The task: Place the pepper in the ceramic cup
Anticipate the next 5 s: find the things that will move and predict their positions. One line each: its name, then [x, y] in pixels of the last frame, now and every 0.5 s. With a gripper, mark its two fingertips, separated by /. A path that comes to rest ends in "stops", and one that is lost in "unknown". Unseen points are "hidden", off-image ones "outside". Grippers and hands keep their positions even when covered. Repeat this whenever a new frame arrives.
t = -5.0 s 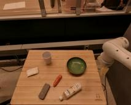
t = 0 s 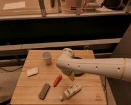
robot's right gripper: [72, 81]/[61, 71] [69, 83]/[57, 74] [67, 86]/[55, 79] [66, 87]/[54, 80] [66, 87]/[53, 80] [63, 85]/[55, 80] [60, 82]/[58, 81] [59, 80]/[59, 79] [59, 78]/[59, 78] [60, 78]/[58, 77] [60, 78]/[58, 76]

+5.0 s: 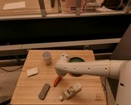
robot's right gripper: [60, 78]/[58, 76] [60, 78]/[58, 77] [60, 76]/[59, 76] [60, 78]/[58, 77] [60, 78]/[58, 77] [60, 76]/[58, 75] [61, 80]/[56, 77] [59, 75]/[58, 75] [60, 78]/[56, 75] [61, 80]/[56, 76] [59, 74]/[58, 74]

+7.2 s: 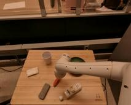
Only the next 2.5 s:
robot's right gripper: [60, 81]/[53, 77] [63, 83]/[51, 75] [63, 83]/[51, 75] [62, 83]/[51, 75] [62, 84]/[51, 75] [61, 85]/[51, 76]

